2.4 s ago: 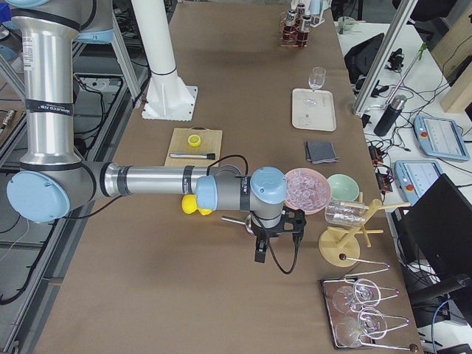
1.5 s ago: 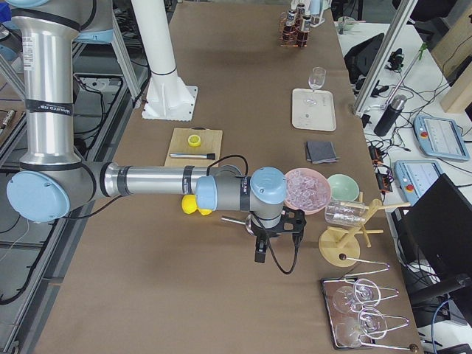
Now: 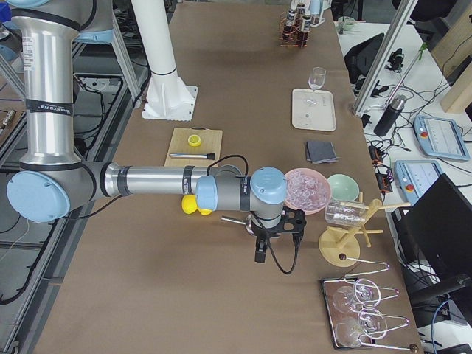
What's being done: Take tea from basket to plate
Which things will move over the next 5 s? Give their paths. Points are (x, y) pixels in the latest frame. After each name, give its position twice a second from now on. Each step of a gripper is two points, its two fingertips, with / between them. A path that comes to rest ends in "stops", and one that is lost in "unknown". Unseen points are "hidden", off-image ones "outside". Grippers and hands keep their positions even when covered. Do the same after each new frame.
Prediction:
robot's left gripper: outside/(258, 3) outside/(260, 2) outside outside outside outside outside outside stops

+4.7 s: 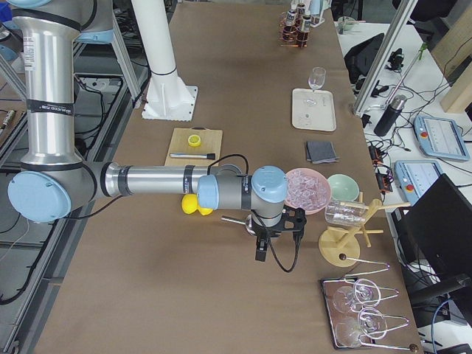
tea bottle: (303, 31) (301, 29) (298, 27) (288, 39) (276, 54) (265, 68) (257, 83) (251, 90) (246, 94) hidden hidden
copper wire bottle basket: (294, 29) (292, 27) (289, 25) (279, 35) (267, 48) (256, 62) (247, 77) (242, 83) (237, 88) (237, 91) (237, 92)
robot's left gripper: outside outside outside outside (282, 3)/(278, 3) (269, 22)/(264, 22) (255, 38)/(250, 38) (246, 48)/(242, 48) (243, 52)/(238, 52) stops
robot's right gripper: (265, 230)/(261, 256) (265, 230)/(261, 256) (265, 229)/(261, 255) (265, 227)/(262, 253) (270, 208)/(272, 229) (282, 171)/(289, 191) (281, 140)/(294, 156) (277, 121)/(290, 135) (277, 101)/(291, 113) (266, 86)/(279, 96) (257, 76)/(269, 86)

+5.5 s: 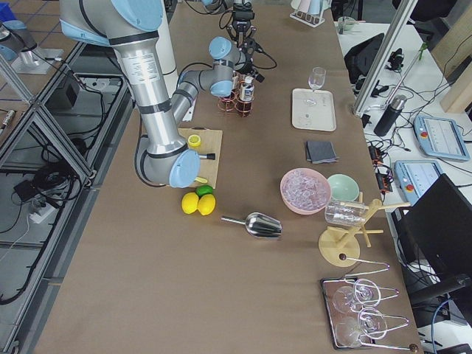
tea bottle: (246, 98) (246, 98) (246, 97) (247, 96) (248, 94) (251, 87) (255, 80) (260, 73) (280, 83) (300, 89) (313, 94)
copper wire bottle basket: (237, 93) (237, 93) (237, 93) (238, 93) (238, 93) (238, 93) (238, 93) (238, 93) (240, 94) (245, 89) (253, 80)
robot's left gripper: (242, 53)/(238, 53) (242, 53)/(238, 53) (242, 53)/(237, 53) (242, 53)/(237, 53) (242, 53)/(237, 53) (242, 53)/(237, 53) (242, 53)/(237, 53) (242, 53)/(237, 52) (242, 52)/(237, 52) (245, 49)/(240, 49) (254, 40)/(250, 40)
robot's right gripper: (251, 69)/(263, 80) (246, 73)/(258, 83) (246, 77)/(257, 86) (250, 80)/(255, 84) (251, 77)/(255, 81) (251, 72)/(256, 76) (256, 59)/(261, 63) (265, 50)/(270, 55) (284, 60)/(289, 64) (309, 74)/(313, 78) (319, 76)/(323, 80)

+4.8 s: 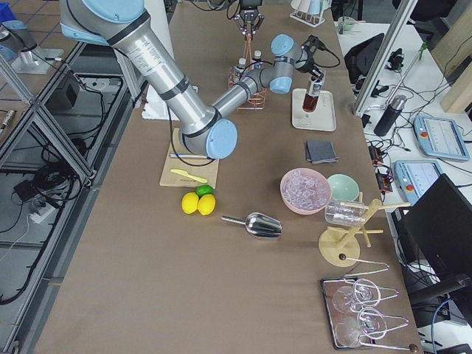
tea bottle: (313, 92) (314, 97) (314, 102) (315, 106) stops
copper wire bottle basket: (248, 86) (262, 69) (277, 51) (289, 36) (296, 28) (299, 24) (298, 26) (298, 29) stops
robot's left gripper: (251, 43)/(246, 44) (264, 30)/(260, 30) (283, 12)/(278, 12) outside outside outside outside outside stops
robot's right gripper: (317, 73)/(322, 77) (321, 81)/(325, 85) (321, 85)/(325, 89) (320, 86)/(324, 90) (315, 82)/(326, 92) (314, 79)/(326, 89) (300, 68)/(312, 79) (284, 102)/(292, 116) (277, 142)/(281, 159) (280, 171)/(285, 189) (266, 196)/(272, 219)

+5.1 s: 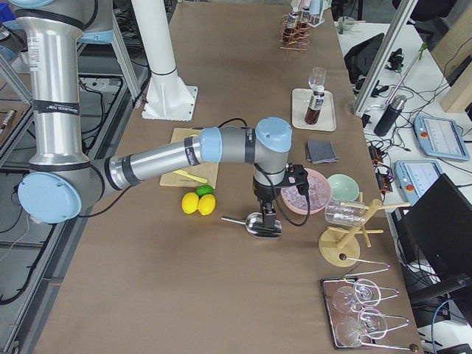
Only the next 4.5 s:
robot's left gripper: outside outside outside outside outside outside outside outside outside/(252, 2) outside/(253, 3)
robot's right gripper: (262, 201)/(267, 225) (255, 212)/(255, 239) (255, 217)/(254, 244) (250, 221)/(249, 248) (245, 225)/(243, 252) stops

